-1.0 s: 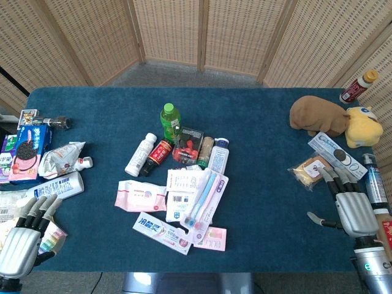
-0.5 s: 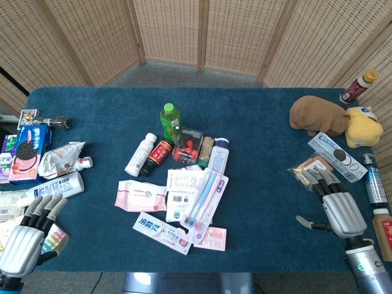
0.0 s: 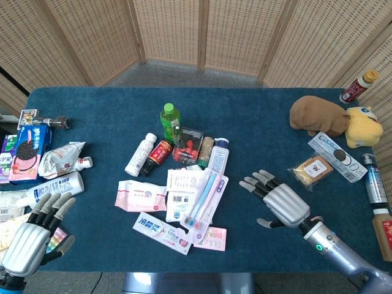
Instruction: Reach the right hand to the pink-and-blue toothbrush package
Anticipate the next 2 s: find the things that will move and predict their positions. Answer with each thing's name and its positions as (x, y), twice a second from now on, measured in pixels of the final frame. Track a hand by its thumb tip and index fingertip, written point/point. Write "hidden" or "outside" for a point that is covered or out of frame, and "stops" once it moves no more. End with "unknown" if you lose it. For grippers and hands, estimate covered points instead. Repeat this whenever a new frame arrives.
pink-and-blue toothbrush package: (203, 205) (203, 205) (203, 205) (206, 207) (221, 191)
left robot hand: (73, 236)/(75, 199) (69, 234)/(69, 196) (66, 234)/(64, 197) (64, 236)/(61, 197) (67, 236)/(65, 198)
right robot hand: (257, 220)/(239, 183) (230, 221)/(203, 191) (221, 216)/(191, 192) (219, 215)/(195, 195) (234, 202)/(214, 177)

